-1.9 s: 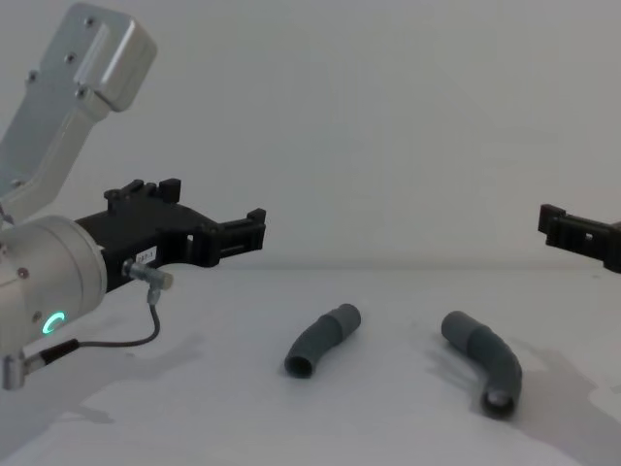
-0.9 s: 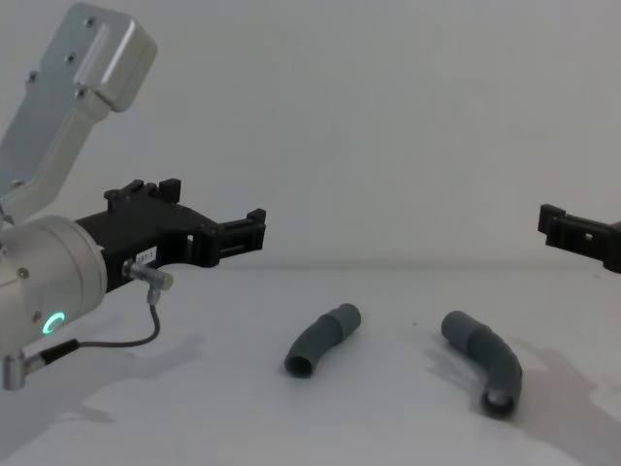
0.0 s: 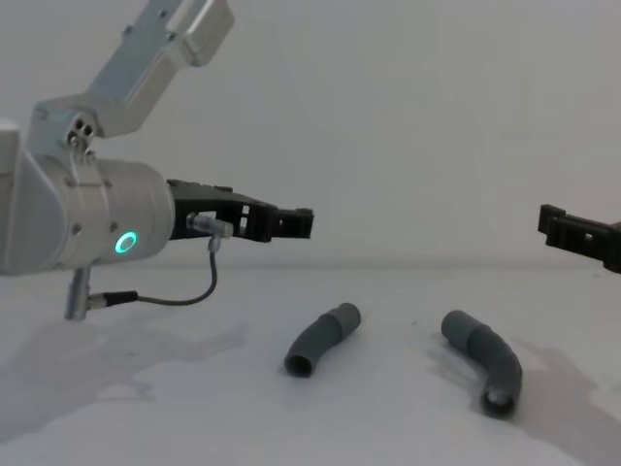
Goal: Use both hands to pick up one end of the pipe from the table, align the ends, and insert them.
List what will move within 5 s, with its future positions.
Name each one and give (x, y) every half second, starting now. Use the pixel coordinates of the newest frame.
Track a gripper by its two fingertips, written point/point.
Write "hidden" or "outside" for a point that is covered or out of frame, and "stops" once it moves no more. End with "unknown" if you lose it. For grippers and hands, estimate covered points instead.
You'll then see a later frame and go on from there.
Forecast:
robot's left gripper: (229, 192)/(305, 218) (238, 233)/(311, 258) (248, 256)/(317, 283) (262, 270)/(330, 296) (278, 284)/(347, 309) (283, 293)/(351, 318) (292, 300)/(359, 325) (298, 311)/(365, 336) (308, 320)/(362, 341) (321, 327)/(347, 336) (323, 327)/(346, 336)

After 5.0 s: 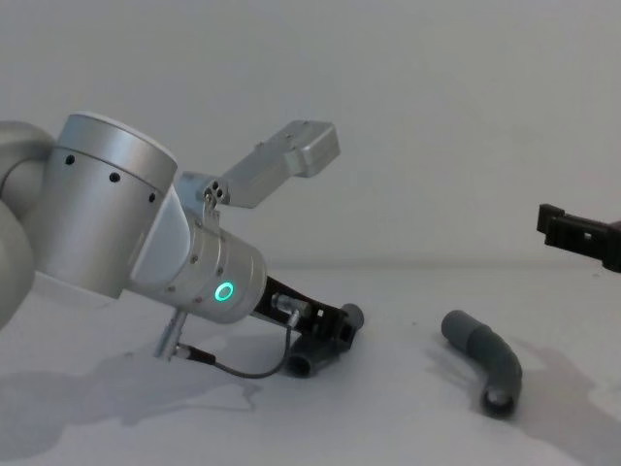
robot's right gripper: (544, 210)/outside (508, 229)/(591, 204) (487, 267)/(564, 236) (475, 282)/(558, 259) (466, 309)/(549, 288) (457, 332)/(538, 312) (448, 349)/(528, 328) (445, 358)/(525, 337) (448, 365)/(523, 344) (465, 363)/(507, 351) (477, 360)/(498, 354)

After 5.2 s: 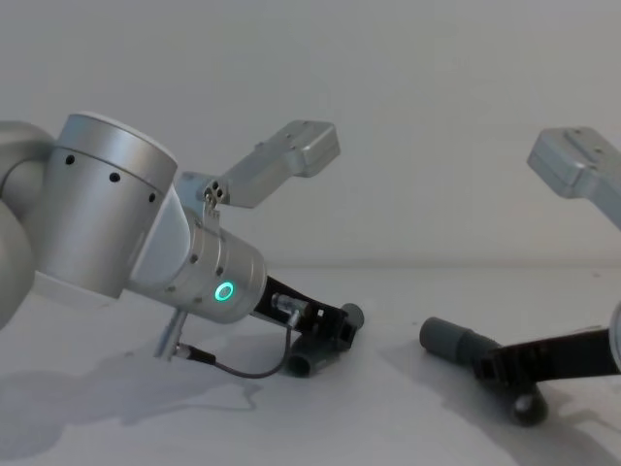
gray hose with white connector: (330, 336) (345, 311) (342, 266) (325, 247) (330, 234) (343, 228) (339, 238) (332, 240) (334, 240) (340, 241) (345, 242)
gray hose with wide cuff: (489, 364) (487, 348) (510, 296) (539, 259) (547, 251) (544, 248) (547, 248) (555, 256) (560, 260) (564, 263) (568, 266)
robot's left gripper: (323, 327)/(346, 336) (340, 304)/(363, 313) (348, 253)/(369, 264) (322, 242)/(341, 255) (335, 226)/(352, 239) (363, 218)/(375, 233) (357, 232)/(364, 249) (344, 235)/(348, 254) (352, 235)/(355, 254) (358, 237)/(361, 256) (359, 237)/(363, 256)
robot's right gripper: (477, 360)/(498, 354) (474, 346)/(496, 340) (488, 291)/(510, 285) (529, 256)/(549, 247) (535, 254)/(551, 241) (531, 252)/(543, 236) (538, 252)/(548, 234) (550, 263)/(557, 244) (561, 272)/(566, 252) stops

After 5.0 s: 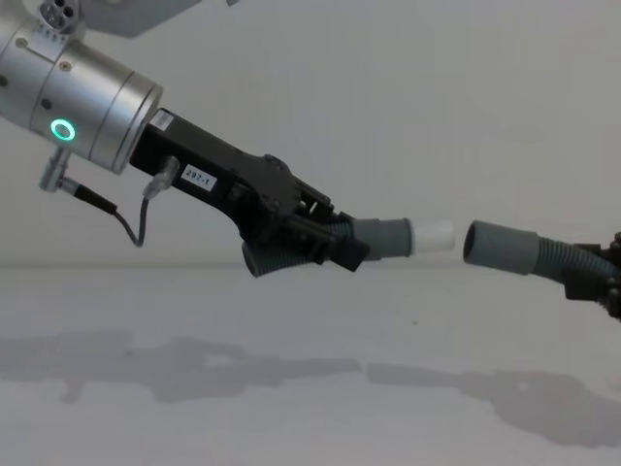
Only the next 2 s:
gray hose with white connector: (345, 242) (352, 243) (359, 245) (366, 249) (370, 252)
robot's left gripper: (359, 237)/(363, 256) (364, 239)/(368, 258) (371, 241)/(375, 260) (380, 246)/(383, 265) (382, 249)/(385, 269)

